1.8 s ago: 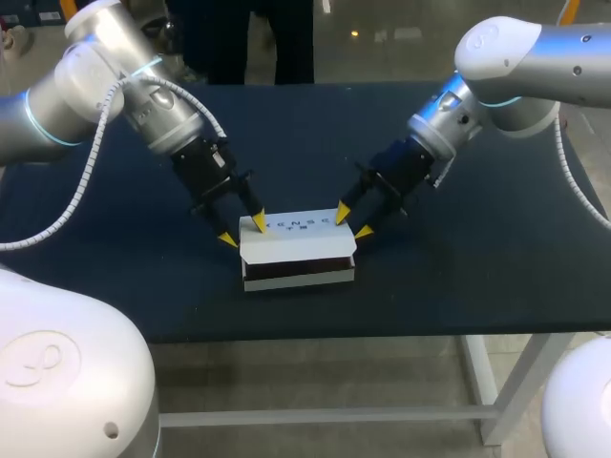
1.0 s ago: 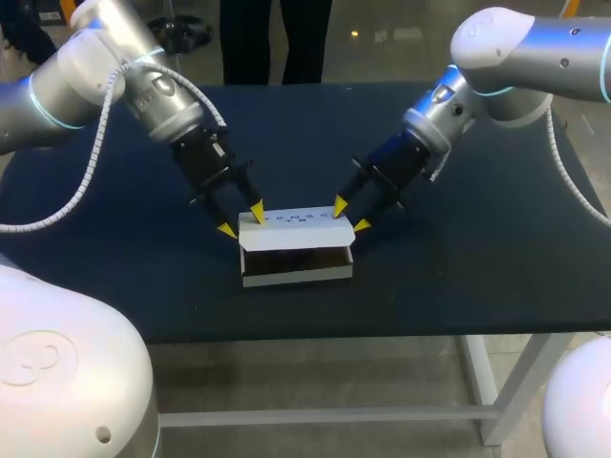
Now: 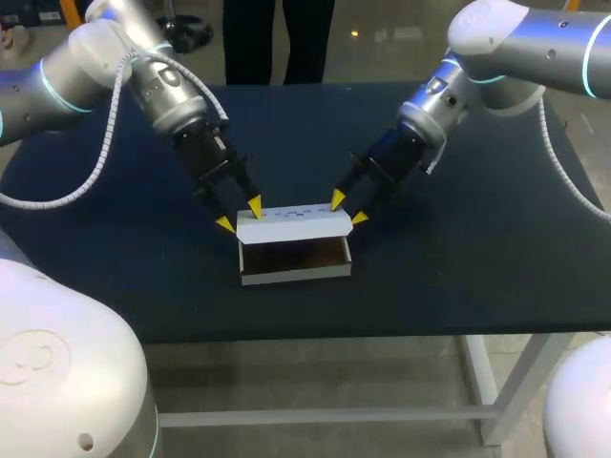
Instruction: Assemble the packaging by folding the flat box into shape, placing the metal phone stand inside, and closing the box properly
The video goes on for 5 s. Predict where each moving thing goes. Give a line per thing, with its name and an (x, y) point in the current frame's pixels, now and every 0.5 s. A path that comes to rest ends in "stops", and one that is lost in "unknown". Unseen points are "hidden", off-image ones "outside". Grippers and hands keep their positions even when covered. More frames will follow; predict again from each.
robot's left gripper: (243, 218) (243, 216) (243, 213) (242, 211) (241, 206) (243, 202) (245, 201) (243, 200) (243, 203) (244, 211) (243, 218)
robot's right gripper: (346, 215) (345, 214) (344, 212) (343, 211) (341, 207) (338, 204) (337, 204) (335, 203) (334, 204) (336, 208) (335, 212)

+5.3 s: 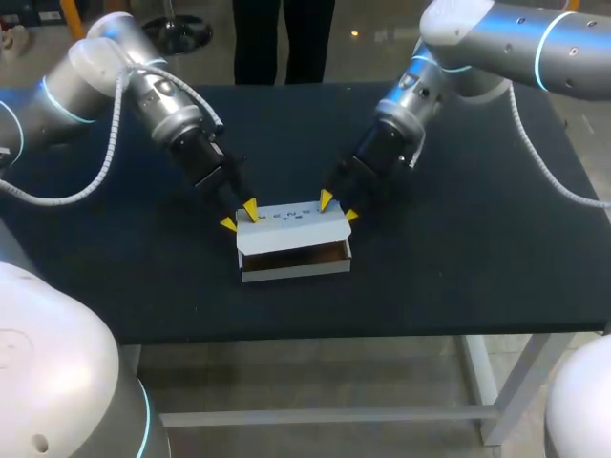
robot's left gripper: (243, 221) (244, 222) (241, 217) (237, 216) (234, 216) (235, 207) (248, 199) (259, 215) (259, 214) (266, 214) (266, 229)

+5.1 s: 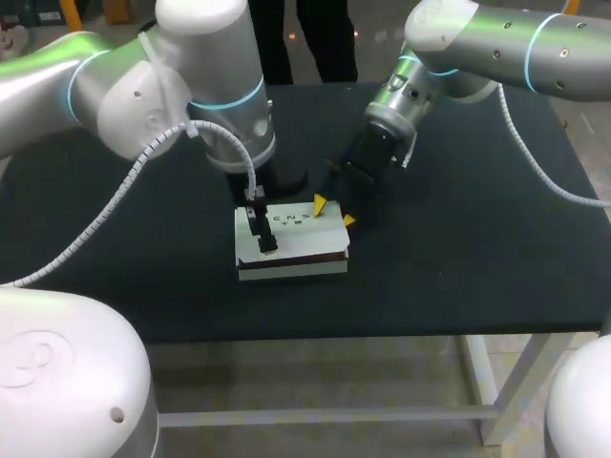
robot's left gripper: (266, 228) (266, 230) (269, 232) (271, 231) (272, 234) (273, 237) (273, 243) stops
robot's right gripper: (331, 220) (331, 220) (331, 220) (331, 220) (332, 220) (334, 220) (340, 222) (345, 221) (342, 231) (343, 241) (344, 242)

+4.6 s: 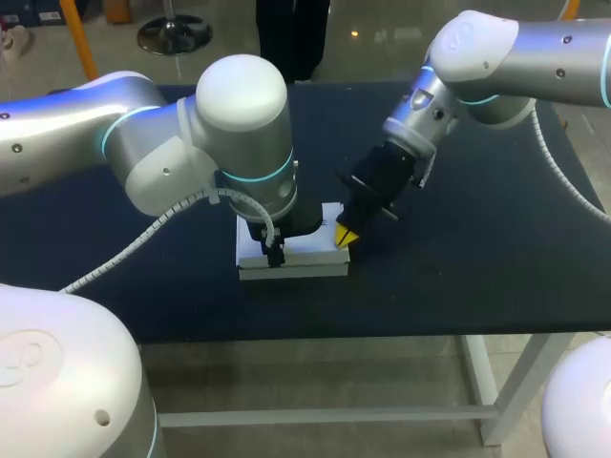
robot's left gripper: (276, 248) (272, 241) (250, 239) (248, 244) (247, 250) (250, 248) (251, 254) (258, 253) (270, 270) (272, 275) (280, 283)
robot's right gripper: (343, 241) (344, 242) (342, 242) (340, 244) (340, 250) (340, 244) (341, 250) (351, 222) (385, 199) (413, 199) (438, 184)

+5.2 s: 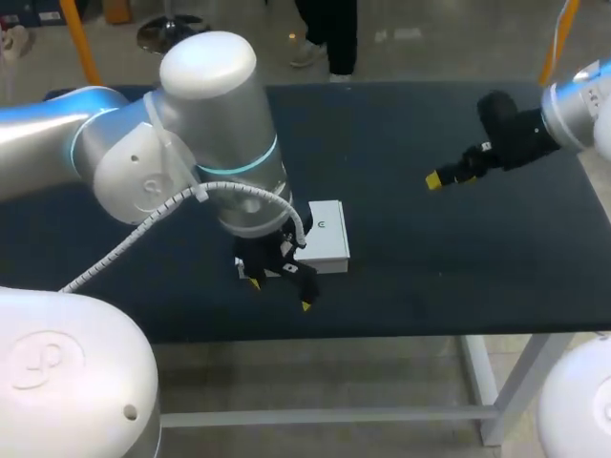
white cardboard box: (291, 239) (291, 239) (291, 239) (291, 239) (290, 237) (291, 221) (291, 202) (287, 179) (286, 155) (281, 134) (277, 115)
robot's left gripper: (283, 290) (286, 304) (299, 303) (293, 286) (292, 273) (295, 256) (295, 234) (290, 208) (289, 180) (283, 157) (276, 137)
robot's right gripper: (450, 179) (455, 180) (460, 182) (466, 184) (469, 186) stops

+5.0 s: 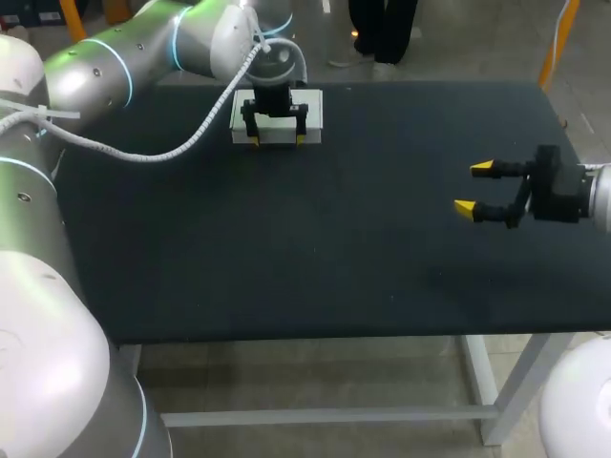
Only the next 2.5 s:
robot's left gripper: (276, 137) (284, 136) (286, 151) (270, 176) (261, 188) (248, 194)

